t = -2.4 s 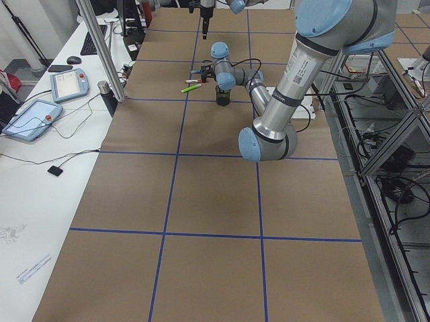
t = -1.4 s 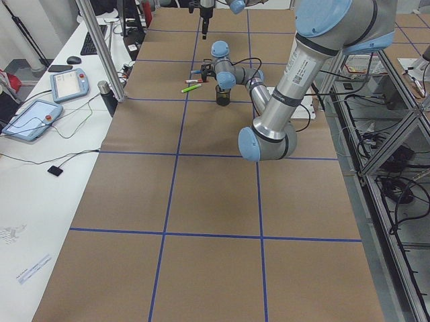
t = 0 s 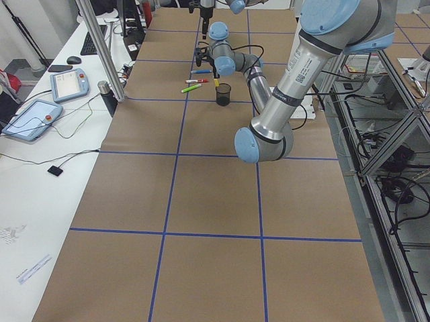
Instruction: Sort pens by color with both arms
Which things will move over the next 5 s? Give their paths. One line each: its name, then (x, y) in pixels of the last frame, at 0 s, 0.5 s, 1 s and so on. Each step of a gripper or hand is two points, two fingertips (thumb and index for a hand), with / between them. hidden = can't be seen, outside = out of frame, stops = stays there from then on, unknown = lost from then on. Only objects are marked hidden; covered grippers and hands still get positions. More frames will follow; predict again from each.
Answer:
yellow highlighter pen: (215, 77) (204, 74) (192, 72) (189, 75) (189, 81) (189, 86) (191, 89) (196, 94) stops
robot's left gripper: (215, 77)/(215, 75) (205, 73)/(205, 71) (193, 71)/(192, 68) (193, 71)/(193, 68) (193, 77)/(193, 74) (194, 83)/(194, 81) (195, 81)/(195, 79) (196, 80)/(196, 73) (196, 67)/(198, 56) (182, 63)/(183, 51) (160, 75)/(163, 63)

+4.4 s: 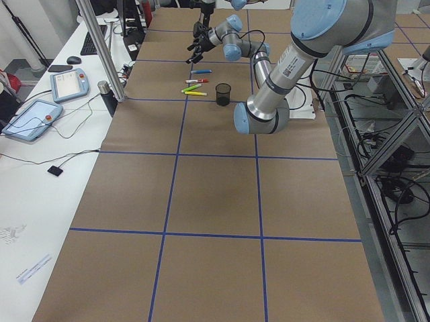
human hand: outside outside outside (15, 69)/(15, 73) (17, 70)/(16, 73) (19, 69)/(18, 73) (20, 69)/(20, 72) (22, 68)/(22, 72) (24, 67)/(25, 70) (27, 65)/(27, 68) (26, 64)/(26, 67)
robot's left gripper: (188, 62)/(189, 51) (165, 72)/(168, 60) (154, 83)/(158, 70) (153, 99)/(157, 85) (159, 115)/(162, 99) (164, 133)/(166, 116) (165, 151)/(168, 133) (163, 168)/(168, 149) (163, 171)/(168, 152) (167, 175)/(172, 156) (169, 172)/(174, 152)
robot's right gripper: (204, 36)/(206, 29) (205, 35)/(207, 28) (205, 35)/(207, 28) (205, 35)/(207, 28) (206, 38)/(209, 31) (208, 43)/(213, 35) (215, 43)/(218, 36) (218, 45)/(221, 37) (210, 32)/(211, 23) (201, 17)/(202, 9) (208, 11)/(209, 5)

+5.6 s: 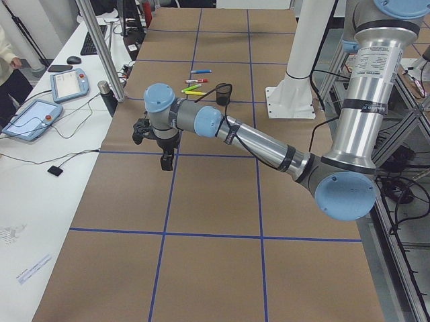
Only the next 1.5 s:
robot's left gripper: (170, 169)/(175, 149) (172, 166)/(176, 146) (172, 173)/(176, 153) (169, 183)/(175, 163)

